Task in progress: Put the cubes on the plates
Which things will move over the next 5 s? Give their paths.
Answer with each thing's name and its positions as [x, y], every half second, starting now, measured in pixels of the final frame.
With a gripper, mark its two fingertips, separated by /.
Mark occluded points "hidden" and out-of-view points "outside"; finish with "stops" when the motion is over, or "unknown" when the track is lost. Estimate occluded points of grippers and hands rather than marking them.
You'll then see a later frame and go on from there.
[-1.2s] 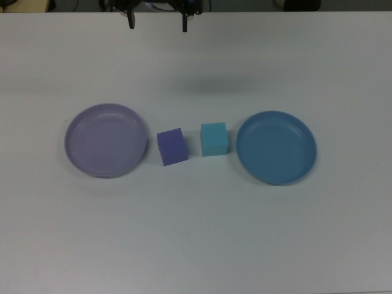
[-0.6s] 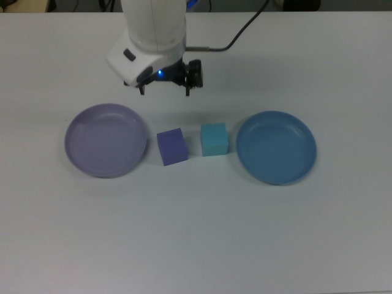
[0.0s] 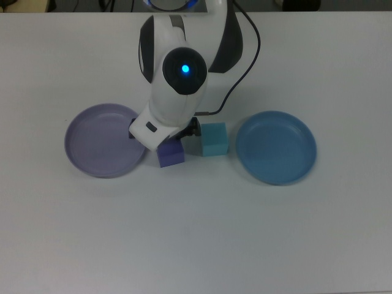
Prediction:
purple cube: [170, 149] [171, 150] [171, 151] [171, 151] [151, 145] [111, 136] [110, 133] stops
light blue cube: [214, 139] [214, 139] [214, 139] [214, 139] [214, 139] [214, 139] [214, 139] [214, 139] [213, 140] [206, 142] [219, 141]
gripper: [143, 139]/[178, 138] [145, 140]/[181, 139] [150, 139]/[186, 137] [156, 151]/[187, 149] [153, 150]/[177, 149] [93, 129]/[117, 133] [94, 129]/[131, 132] [180, 129]/[217, 127] [192, 131]/[227, 129] [190, 134]/[222, 132] [192, 135]/[215, 134]

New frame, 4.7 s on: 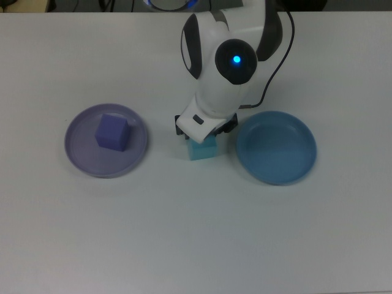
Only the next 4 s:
light blue cube: [202, 143] [232, 139] [263, 141] [277, 142] stops
gripper: [188, 136]/[214, 135] [216, 130]/[238, 129] [260, 123]/[282, 121] [256, 124]/[294, 123] [173, 56]/[218, 60] [150, 56]/[194, 59] [128, 34]/[175, 34] [128, 38]/[175, 38] [127, 27]/[175, 27]

